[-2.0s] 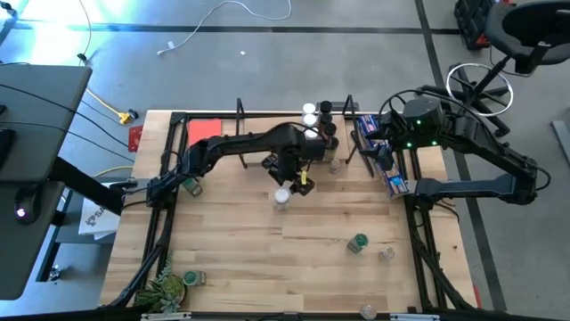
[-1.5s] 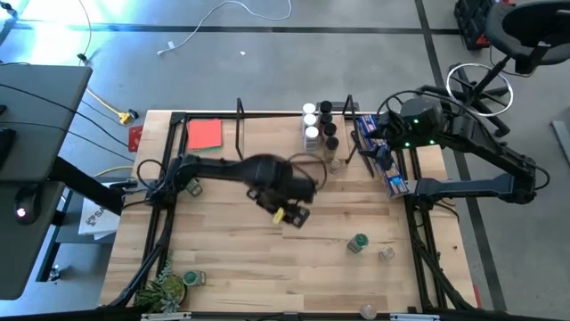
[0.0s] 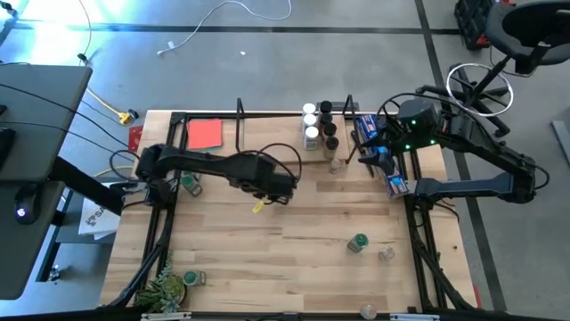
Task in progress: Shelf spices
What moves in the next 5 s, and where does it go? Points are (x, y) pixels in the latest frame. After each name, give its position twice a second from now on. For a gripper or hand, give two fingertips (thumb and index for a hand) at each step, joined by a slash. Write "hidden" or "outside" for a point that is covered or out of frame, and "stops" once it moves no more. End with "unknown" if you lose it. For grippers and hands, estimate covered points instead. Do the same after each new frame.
white-capped spice jar: hidden (282, 193) (281, 190) hidden (313, 150) (316, 155) (314, 152) stops
robot's left gripper: (260, 186)/(272, 190) (273, 189)/(292, 191) (272, 184)/(288, 189) (290, 176)/(299, 182) (309, 145)/(314, 156) (317, 151)/(318, 162) (312, 143)/(313, 154) (310, 144)/(310, 156) (309, 140)/(310, 152) (312, 140)/(312, 153) (314, 140)/(315, 152)

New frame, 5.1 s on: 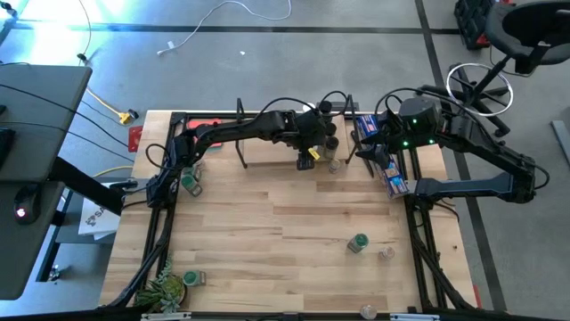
robot's left gripper: (314, 140)/(315, 152) (314, 140)/(315, 153) (316, 137)/(317, 153) (315, 136)/(318, 152) (298, 161)/(306, 172) (302, 152)/(311, 160) (305, 151)/(310, 156) (307, 151)/(310, 154) (302, 160)/(305, 164) (315, 143)/(316, 151) (316, 140)/(317, 151)

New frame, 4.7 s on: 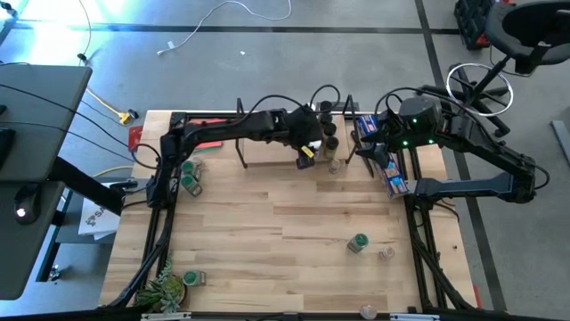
robot's left gripper: (315, 138)/(317, 149) (317, 140)/(317, 150) (314, 145)/(315, 152) (312, 141)/(313, 147) (315, 138)/(316, 147) (315, 137)/(319, 148) (292, 159)/(298, 169) (263, 166)/(267, 178) (245, 163)/(249, 175) stops
robot's right gripper: (355, 152)/(360, 141) (355, 152)/(361, 141) (355, 152)/(360, 141) (355, 152)/(360, 141) (355, 152)/(360, 141) (355, 152)/(360, 141) (355, 163)/(359, 151) (364, 207)/(371, 195) (361, 247)/(371, 233) (357, 252)/(367, 237) (352, 250)/(356, 240)

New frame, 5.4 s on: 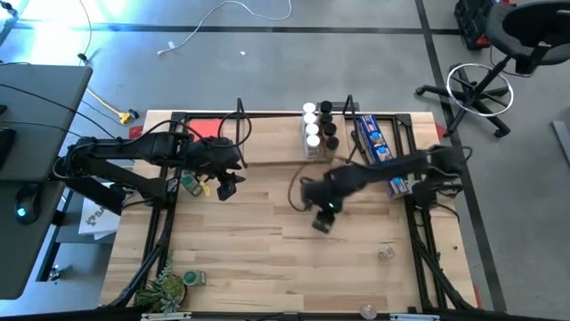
green-capped spice jar: hidden hidden (281, 181) (281, 181) hidden hidden hidden hidden hidden hidden (290, 120)
human hand: outside outside outside outside outside outside outside (255, 312)/(258, 295) (256, 302)/(260, 283) (256, 301)/(262, 282) (256, 299)/(264, 279)
robot's left gripper: (242, 168)/(245, 179) (242, 168)/(245, 179) (244, 173)/(247, 183) (283, 175)/(283, 190) (283, 165)/(284, 182) (284, 175)/(285, 185) (295, 120)/(298, 131) (289, 111)/(291, 121) (292, 107)/(294, 120) stops
robot's right gripper: (324, 222)/(328, 214) (293, 198)/(296, 188) (294, 190)/(297, 173) (340, 172)/(351, 157) (362, 173)/(374, 160) (363, 172)/(375, 158) (363, 171)/(375, 158) (363, 177)/(376, 166) stops

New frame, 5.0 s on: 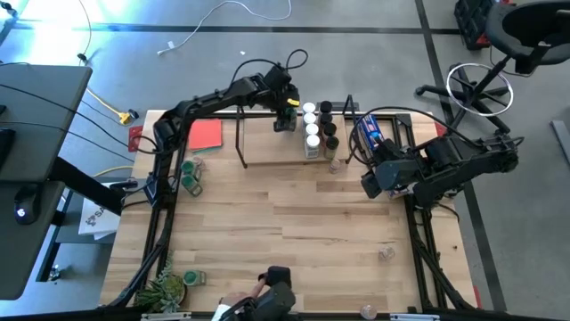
human hand: (256, 299)/(264, 279) (255, 299)/(260, 283) (254, 298)/(257, 282) (249, 300)/(250, 285) (240, 308)/(238, 296) (230, 315)/(225, 308) outside outside outside outside outside
robot's left gripper: (294, 104)/(295, 118) (293, 108)/(294, 119) (291, 106)/(293, 117) (291, 105)/(294, 116) (293, 99)/(297, 112) (272, 103)/(277, 117) (260, 103)/(268, 117) (250, 113)/(258, 128) (250, 119)/(258, 135) (250, 122)/(257, 137) (235, 121)/(243, 138)
robot's right gripper: (363, 177)/(376, 167) (361, 177)/(374, 167) (361, 176)/(374, 167) (361, 176)/(374, 166) (361, 175)/(374, 165) (363, 211)/(370, 197) outside/(373, 308) outside/(369, 301) outside/(367, 302) (363, 311)/(363, 299) (355, 259)/(355, 247)

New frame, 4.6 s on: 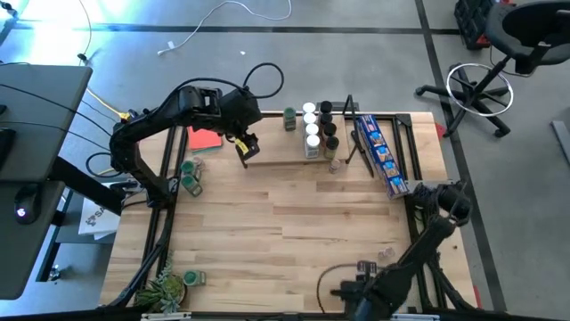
robot's left gripper: (249, 122)/(257, 138) (230, 118)/(238, 135) (212, 110)/(222, 126) (212, 111)/(223, 126) (213, 112)/(224, 127) (213, 112)/(224, 126) (240, 123)/(249, 138) (267, 138)/(274, 152) (258, 143)/(265, 155) (257, 139)/(262, 152) (256, 140)/(260, 153)
robot's right gripper: (359, 303)/(359, 291) (352, 246)/(351, 235) (296, 183)/(299, 174) (268, 160)/(273, 153) (258, 153)/(265, 144) (258, 138)/(265, 127) (304, 149)/(310, 133) (349, 161)/(358, 147) (359, 164)/(369, 153) (355, 147)/(366, 138) (354, 146)/(365, 137)

